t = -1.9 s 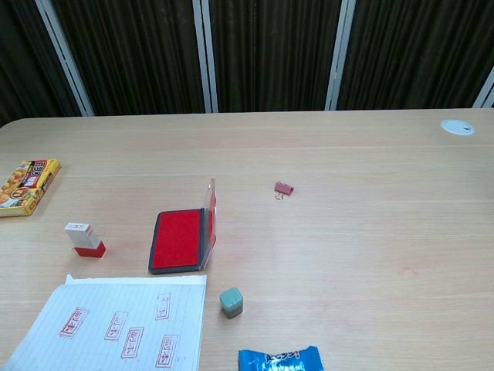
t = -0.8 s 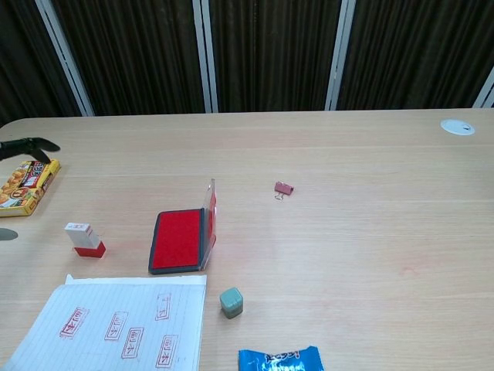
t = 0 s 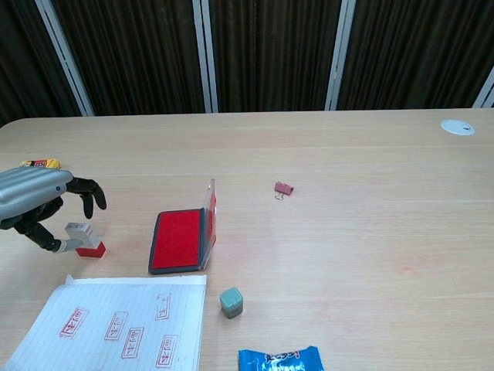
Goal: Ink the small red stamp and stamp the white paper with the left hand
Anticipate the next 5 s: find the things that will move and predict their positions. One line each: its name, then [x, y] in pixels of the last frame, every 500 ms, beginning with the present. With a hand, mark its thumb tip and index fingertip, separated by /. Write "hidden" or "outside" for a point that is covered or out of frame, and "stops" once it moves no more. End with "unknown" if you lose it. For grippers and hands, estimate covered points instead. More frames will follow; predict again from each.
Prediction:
small red and white stamp: [86, 240] [86, 240] [86, 240] [84, 240] [93, 225] [144, 199] [162, 213] [168, 221] [171, 223] [166, 223] [158, 210]
left robot hand: [81, 243]/[103, 208] [84, 240]/[98, 220] [85, 237]/[94, 223] [85, 236]/[89, 226] [94, 220]/[96, 210] [147, 192]/[148, 182] [166, 207]/[168, 198] [173, 218]/[175, 208] [178, 222]/[178, 211] [173, 222]/[174, 210] [163, 205]/[165, 195]

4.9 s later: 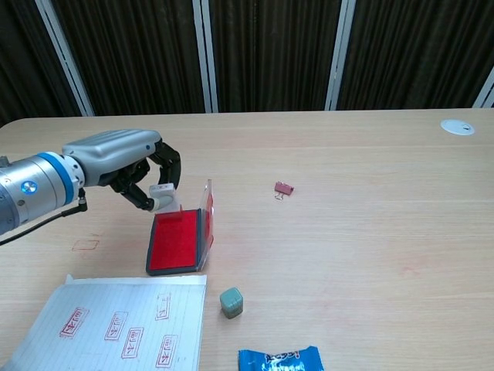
small red and white stamp: [166, 203] [128, 236] [119, 271] [124, 284] [127, 292] [127, 293] [124, 292] [117, 264] [99, 224] [89, 230] [94, 237]
left robot hand: [171, 199]/[172, 189] [132, 233]/[134, 221] [123, 270]/[127, 257] [128, 284]/[133, 271] [131, 293]/[136, 280] [132, 295]/[137, 282] [131, 294]/[134, 281] [124, 264]/[126, 252] [105, 222]/[107, 211] [94, 226]/[95, 216] [98, 237]/[100, 225]

